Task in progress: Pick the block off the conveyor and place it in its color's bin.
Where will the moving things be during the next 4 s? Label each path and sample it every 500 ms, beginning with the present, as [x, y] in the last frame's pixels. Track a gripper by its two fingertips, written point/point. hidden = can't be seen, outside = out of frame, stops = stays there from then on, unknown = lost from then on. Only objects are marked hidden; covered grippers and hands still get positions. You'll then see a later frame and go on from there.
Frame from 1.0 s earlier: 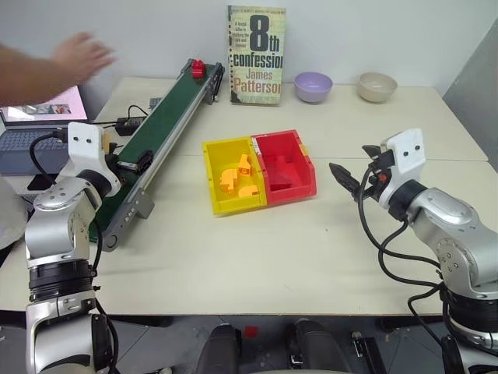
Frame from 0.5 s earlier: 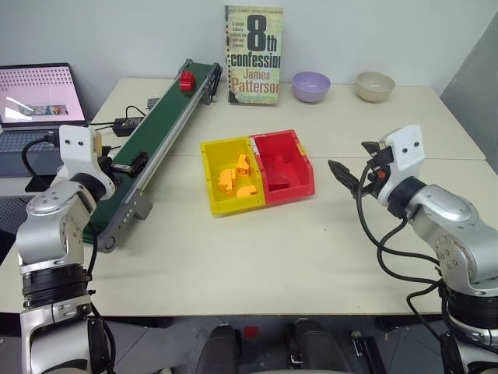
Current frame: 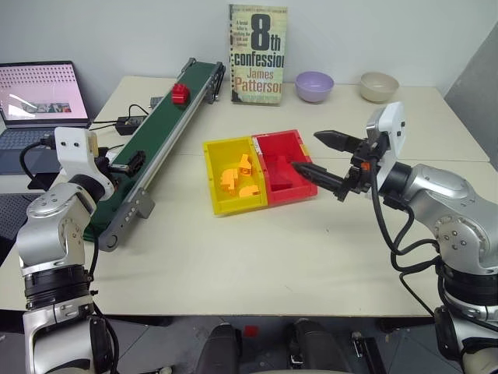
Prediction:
red toy block: [180, 93] [167, 109] [153, 129] [139, 148] [119, 164] [141, 137] [263, 147] [277, 165] [275, 165]
left gripper: [97, 147]/[142, 154] [98, 146]/[142, 153] [105, 149]/[147, 157] [113, 151]/[153, 160] [106, 161]/[134, 168] [137, 129]/[160, 136] [268, 128]/[281, 145] [259, 134]/[272, 155] [218, 138]/[232, 163]
right gripper: [314, 134]/[291, 163] [299, 146]/[281, 181] [296, 150]/[280, 186] [294, 153]/[279, 191] [295, 153]/[280, 190] [319, 150]/[297, 178] [347, 163]/[315, 187] [350, 165]/[318, 188] [342, 163]/[314, 191]

